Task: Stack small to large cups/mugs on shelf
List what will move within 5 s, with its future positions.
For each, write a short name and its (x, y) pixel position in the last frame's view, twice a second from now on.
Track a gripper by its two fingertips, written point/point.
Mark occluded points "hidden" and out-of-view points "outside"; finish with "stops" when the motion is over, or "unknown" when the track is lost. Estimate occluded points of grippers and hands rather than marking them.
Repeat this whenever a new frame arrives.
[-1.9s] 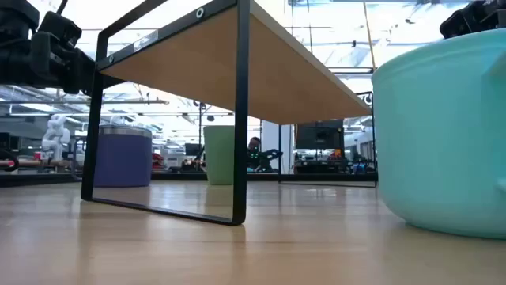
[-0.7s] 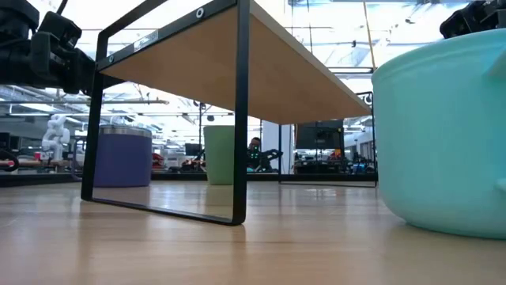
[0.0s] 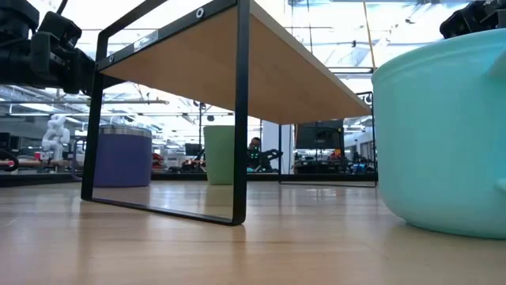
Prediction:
robot's right gripper: (401, 77)/(401, 77) (401, 77)/(401, 77) (401, 77)/(401, 77) (401, 77)/(401, 77) (401, 77)/(401, 77) (401, 76)/(401, 76) (400, 68)/(400, 68) (391, 28)/(391, 28) (390, 15)/(390, 15) (437, 55)/(437, 57) (448, 58)/(448, 65)

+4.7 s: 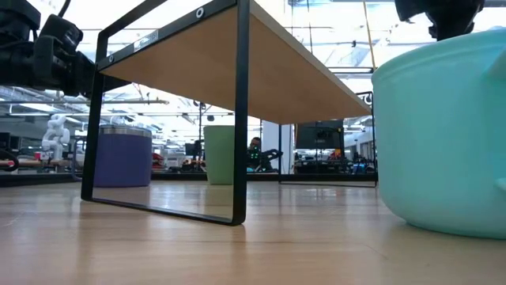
robot's right gripper: (451, 58)/(451, 62) (446, 65)/(442, 72) (443, 81)/(432, 85) (449, 99)/(438, 101) (453, 113)/(444, 114) (453, 109)/(444, 110) (449, 110)/(442, 110) (458, 124)/(457, 124) (459, 108)/(459, 108) (446, 44)/(446, 44) outside

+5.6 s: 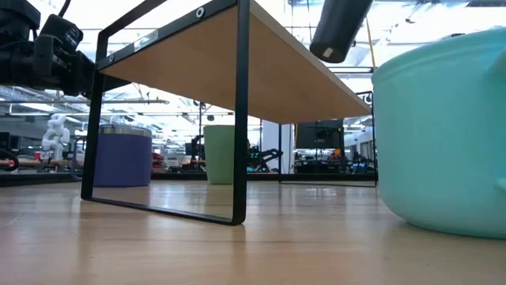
black cup: (340, 23) (334, 41) (332, 49) (334, 54) (333, 58) stops
robot's left gripper: (131, 82)/(130, 81) (131, 82)/(130, 81) (131, 82)/(130, 81) (131, 82)/(130, 81) (131, 82)/(130, 81) (131, 82)/(130, 81) (131, 82)/(130, 81) (131, 81)/(130, 80) (131, 71)/(130, 70) (154, 60)/(153, 58) (201, 44)/(201, 43)
robot's right gripper: outside (332, 16)/(332, 16) (335, 27)/(335, 28) (336, 30)/(336, 30) (339, 36)/(339, 39) (340, 28)/(342, 38) outside/(354, 4) outside outside outside (409, 11)/(404, 31)

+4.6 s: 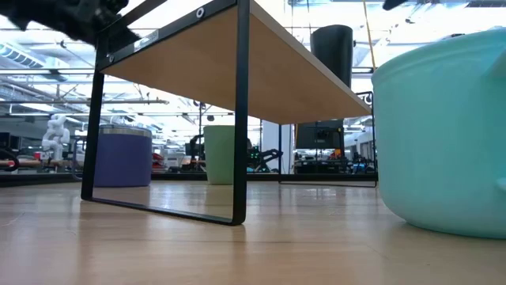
robot's left gripper: (162, 55)/(162, 54) (212, 44)/(211, 43) (275, 42)/(275, 42) (306, 66)/(306, 66) (312, 64)/(312, 64) (313, 61)/(314, 60) (314, 59)/(314, 58) (249, 16)/(248, 15) (185, 24)/(184, 23) (156, 13)/(154, 11) (151, 32)/(149, 31)
robot's right gripper: outside/(389, 3) (411, 24)/(406, 42) (409, 57)/(407, 67) (396, 58)/(397, 64) (386, 41)/(387, 50) (384, 36)/(384, 46) (384, 37)/(384, 46) (364, 30)/(368, 43) (330, 21)/(338, 38) (328, 16)/(335, 35) (334, 1)/(339, 27)

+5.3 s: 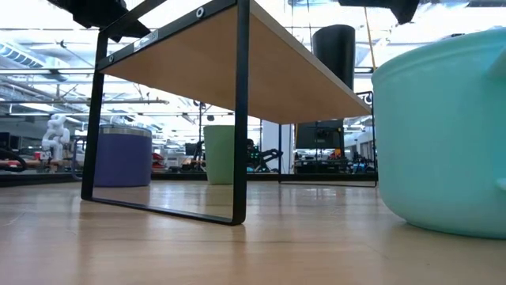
robot's left gripper: (149, 34)/(147, 33) (135, 31)/(133, 30) (135, 45)/(133, 44) (133, 37)/(131, 36) (134, 35)/(131, 34) stops

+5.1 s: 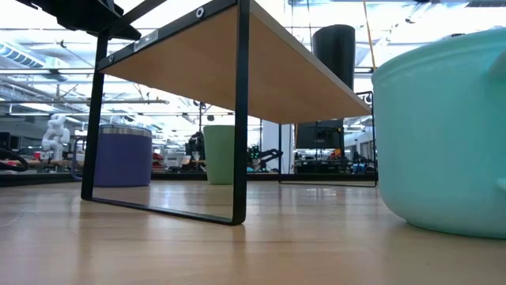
teal mug: (481, 135) (481, 135) (481, 135) (484, 135) (488, 136) (483, 115) (474, 82) (463, 53) (411, 50) (362, 21) (337, 30)
robot's right gripper: outside outside outside/(502, 44) outside outside outside outside outside outside outside outside

